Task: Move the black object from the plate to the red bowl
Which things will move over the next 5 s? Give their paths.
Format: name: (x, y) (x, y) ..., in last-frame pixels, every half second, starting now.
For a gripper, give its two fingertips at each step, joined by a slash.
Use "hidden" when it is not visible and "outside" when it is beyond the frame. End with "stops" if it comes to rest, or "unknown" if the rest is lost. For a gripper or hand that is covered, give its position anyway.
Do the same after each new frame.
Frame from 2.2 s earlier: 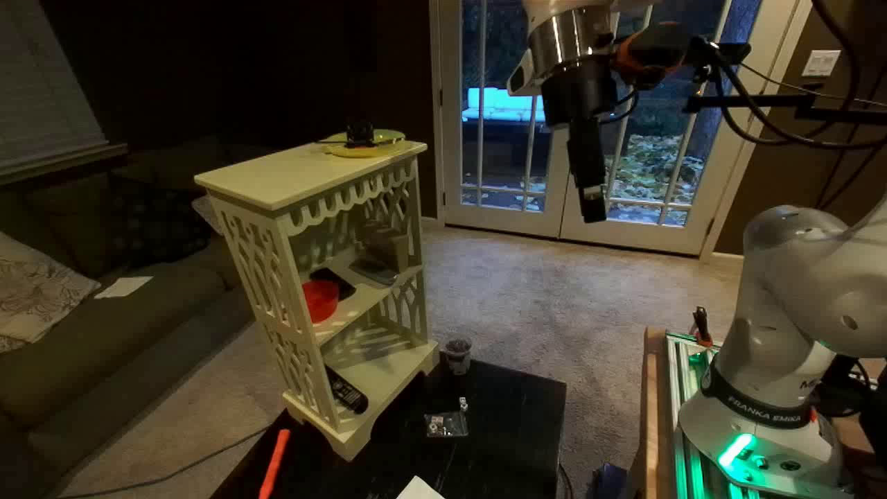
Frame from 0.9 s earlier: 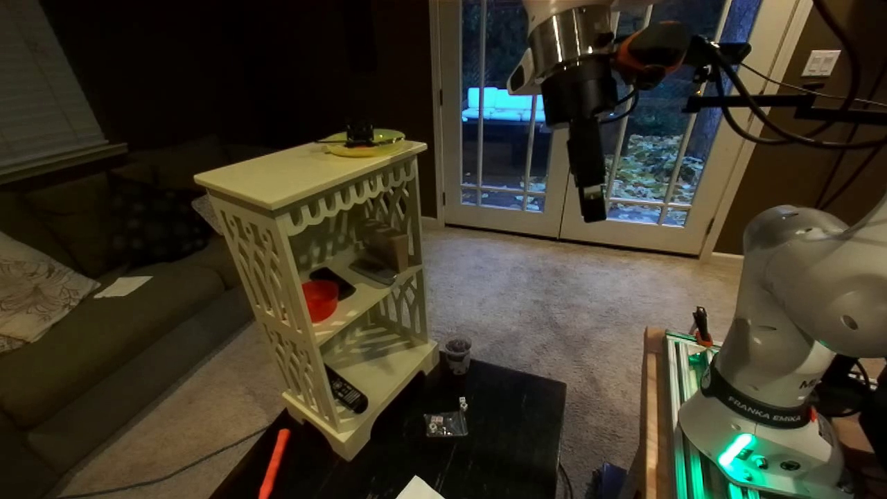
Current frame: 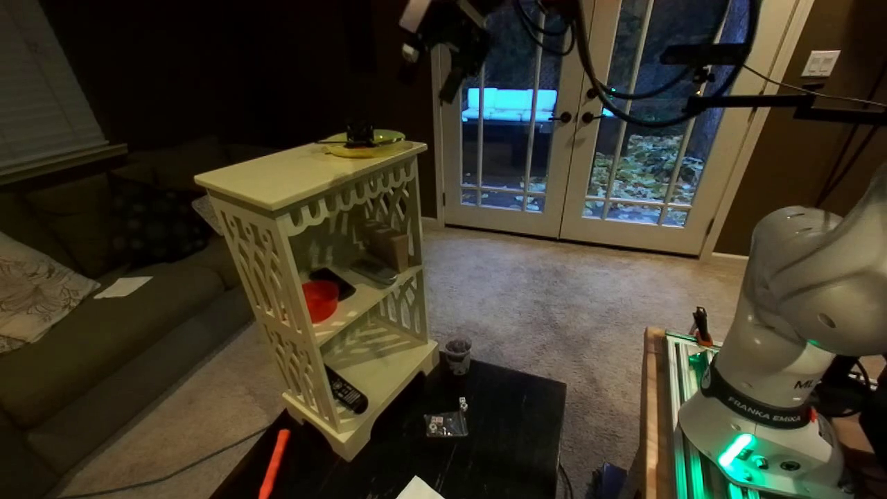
gripper: (444, 100)/(407, 84) (413, 26)/(365, 15) (410, 16)/(360, 8) (415, 26)/(365, 12) (410, 57)/(364, 50) (402, 69)/(358, 65) (401, 92)/(359, 91) (392, 131)/(353, 133) (388, 120)/(349, 122) (379, 129)/(342, 133) (375, 133)/(350, 136)

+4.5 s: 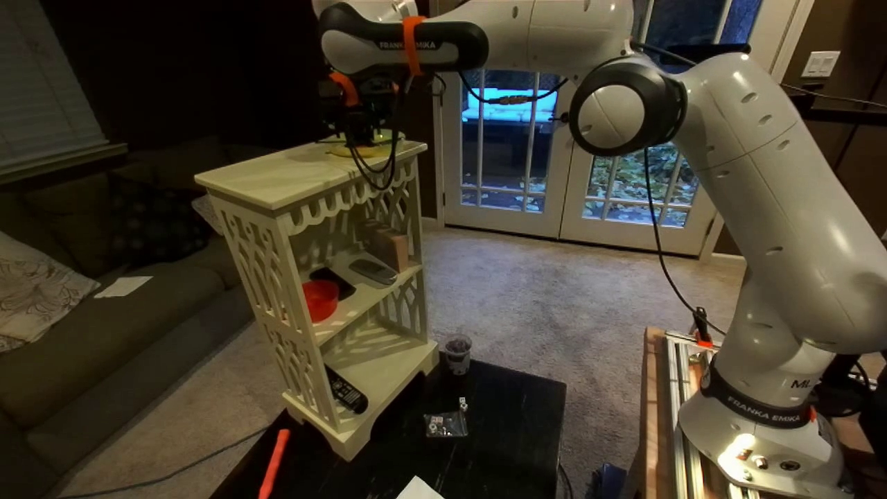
black toy object: (360, 133) (356, 118) (351, 103) (347, 86) (380, 88) (405, 92) (417, 103) (439, 126) (455, 155) (470, 183) (467, 220)
gripper: (379, 129)/(342, 133) (375, 133)/(350, 135) (365, 112)/(338, 112) (363, 83)/(333, 83) (404, 73)/(378, 76) (425, 88)/(401, 93) (425, 97)/(405, 103) (459, 121)/(450, 130) (459, 165)/(450, 168) (483, 191)/(477, 195) (483, 206)/(478, 211)

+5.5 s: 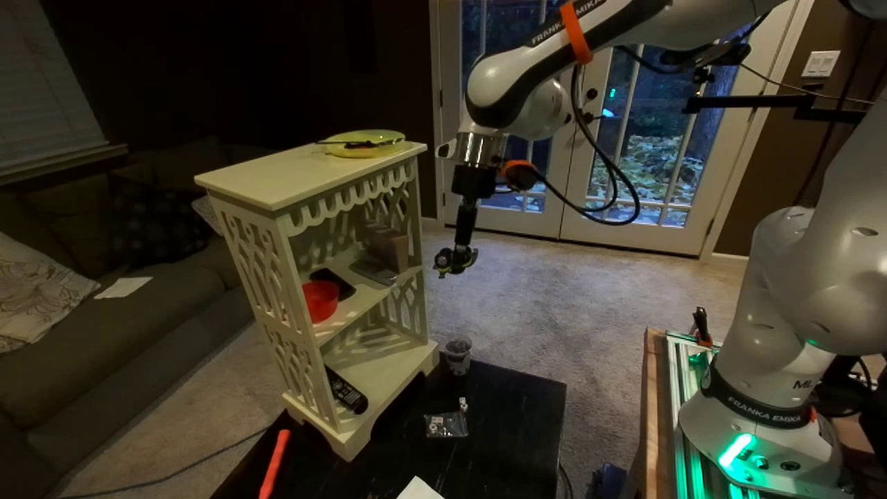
black toy object: (455, 259) (447, 268) (432, 266) (407, 256) (399, 270) (383, 262) (368, 257) (361, 273) (346, 279) (346, 267) (351, 251)
gripper: (461, 255)/(459, 262) (452, 263)/(450, 272) (440, 263)/(434, 272) (415, 252)/(404, 262) (409, 267)/(396, 279) (393, 260)/(380, 271) (378, 258)/(365, 268) (369, 273)/(358, 283) (356, 279)/(345, 290) (353, 274)/(342, 283) (358, 246)/(346, 253)

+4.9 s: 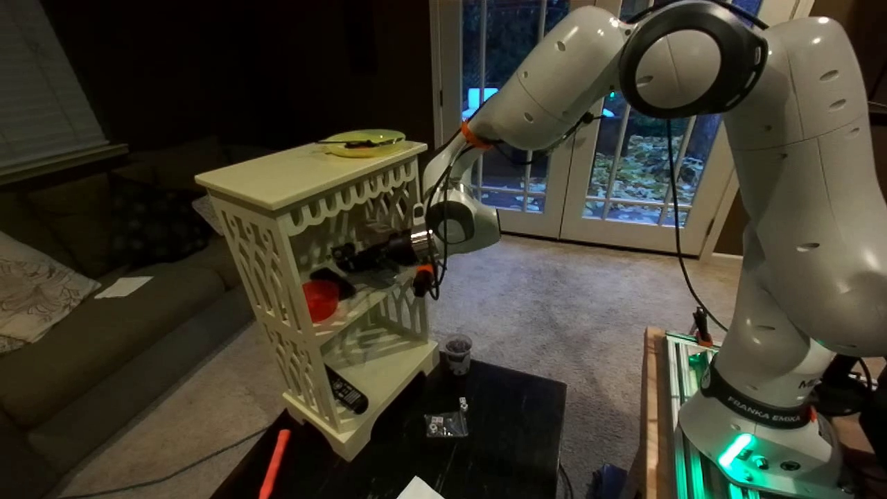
black toy object: (348, 258) (368, 214) (352, 263) (360, 252) (369, 240) (372, 249) (378, 301) (375, 300) (359, 274) (350, 262) (344, 256)
gripper: (355, 257)/(344, 265) (372, 210)/(361, 215) (358, 265)/(348, 274) (370, 283)/(358, 293) (377, 241)/(364, 249) (382, 251)/(368, 258) (389, 310)/(373, 315) (386, 306)/(371, 306) (369, 285)/(356, 280) (355, 269)/(341, 266) (355, 235)/(341, 232)

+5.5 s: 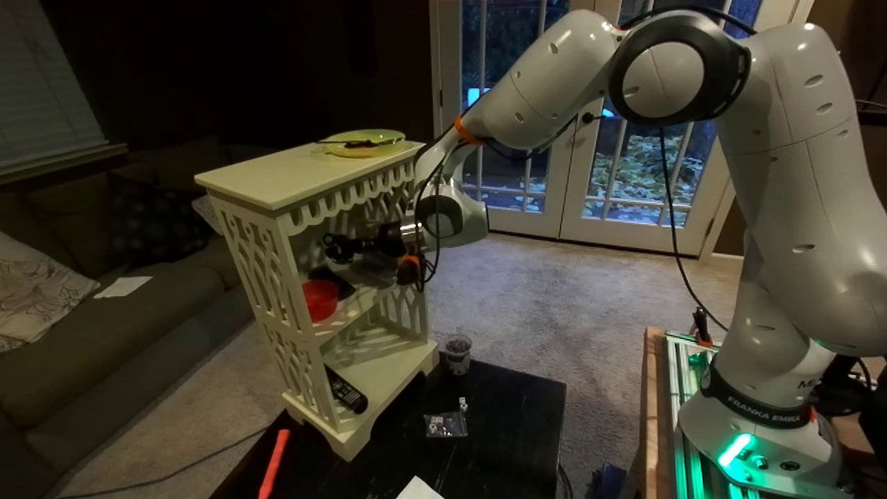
black toy object: (338, 248) (341, 248) (343, 248) (343, 256) (335, 277) (323, 285) (318, 281) (313, 277) (312, 281) (312, 286) (313, 290)
gripper: (345, 252)/(332, 253) (343, 248)/(331, 257) (345, 240)/(335, 251) (352, 250)/(342, 263) (344, 280)/(334, 295) (330, 283)/(321, 298) (322, 277)/(312, 292) (314, 274)/(304, 288) (315, 280)/(304, 295) (316, 283)/(305, 299) (318, 286)/(307, 303)

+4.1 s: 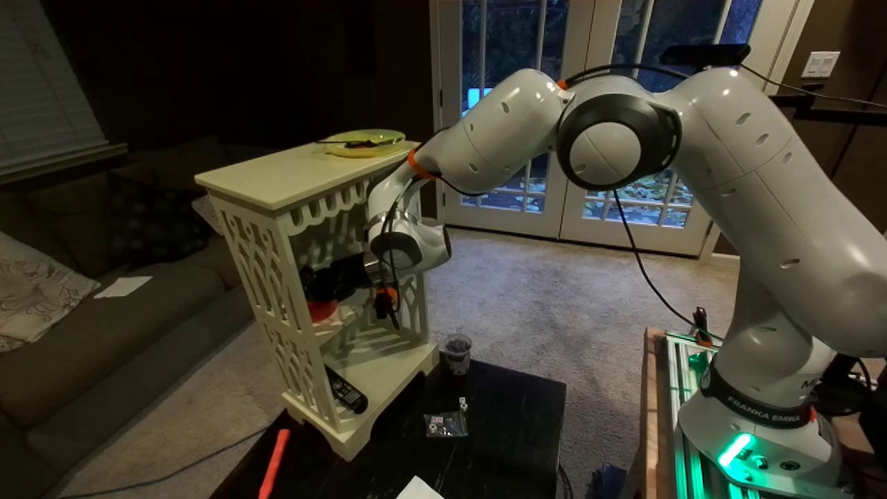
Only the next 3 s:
gripper: (315, 281)/(304, 296) (317, 284)/(306, 299) (319, 284)/(306, 304) (318, 274)/(301, 295) (335, 257)/(320, 273) (367, 277)/(363, 293) (406, 272)/(407, 284)

